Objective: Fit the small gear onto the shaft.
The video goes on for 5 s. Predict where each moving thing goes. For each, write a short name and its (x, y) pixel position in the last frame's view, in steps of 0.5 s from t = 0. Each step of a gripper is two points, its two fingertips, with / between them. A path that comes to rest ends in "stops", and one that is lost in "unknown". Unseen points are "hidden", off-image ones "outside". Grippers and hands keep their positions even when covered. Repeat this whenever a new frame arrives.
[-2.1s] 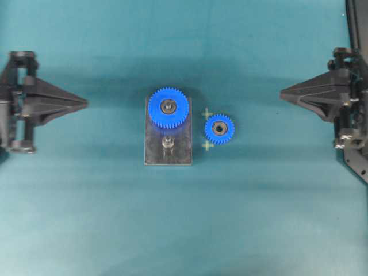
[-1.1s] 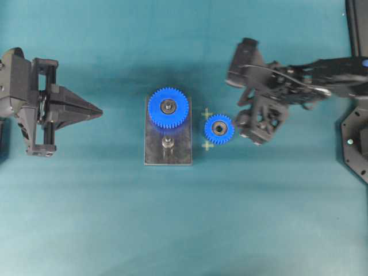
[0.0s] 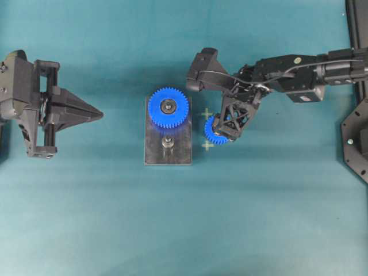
small blue gear: (219, 129) (220, 128) (210, 132) (193, 136) (175, 137) (167, 139) stops
robot's left gripper: (109, 116)/(109, 117) (108, 116)/(108, 118) (105, 118)/(105, 120) (101, 119)/(101, 121) (100, 120)/(100, 121) (98, 122)/(98, 123) (96, 121)/(96, 122) (95, 121)/(95, 122) (94, 122)/(94, 123) stops
robot's right gripper: (220, 132)/(232, 104) (223, 125)/(227, 114) (217, 129)/(223, 117) (186, 129)/(192, 117) (167, 134)/(172, 122) (169, 137)/(174, 125) (168, 137)/(173, 125) (169, 147)/(178, 122) (171, 153)/(182, 125) (196, 160)/(209, 143) (174, 166)/(184, 155)

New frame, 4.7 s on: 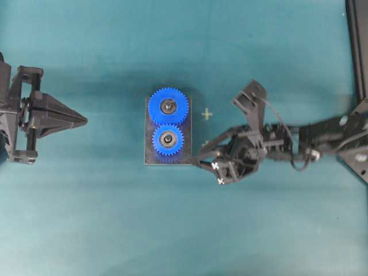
robot's right gripper: (192, 163)/(204, 150) (166, 168)/(173, 160) (166, 165)/(174, 158) (162, 160)/(170, 153) (161, 165)/(168, 158) (166, 174)/(170, 168) (173, 174)/(179, 166) (168, 159)/(176, 154) (163, 162)/(168, 157) (181, 169)/(184, 165) (187, 128)/(193, 125)

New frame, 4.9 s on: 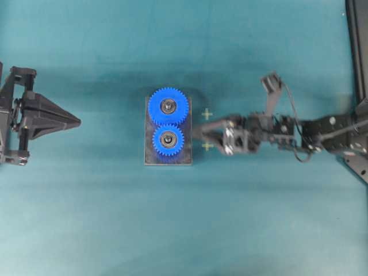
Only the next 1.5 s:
robot's right gripper: (193, 133)/(199, 129) (177, 150)/(181, 146) (174, 132)/(177, 130) (163, 134)/(166, 132)

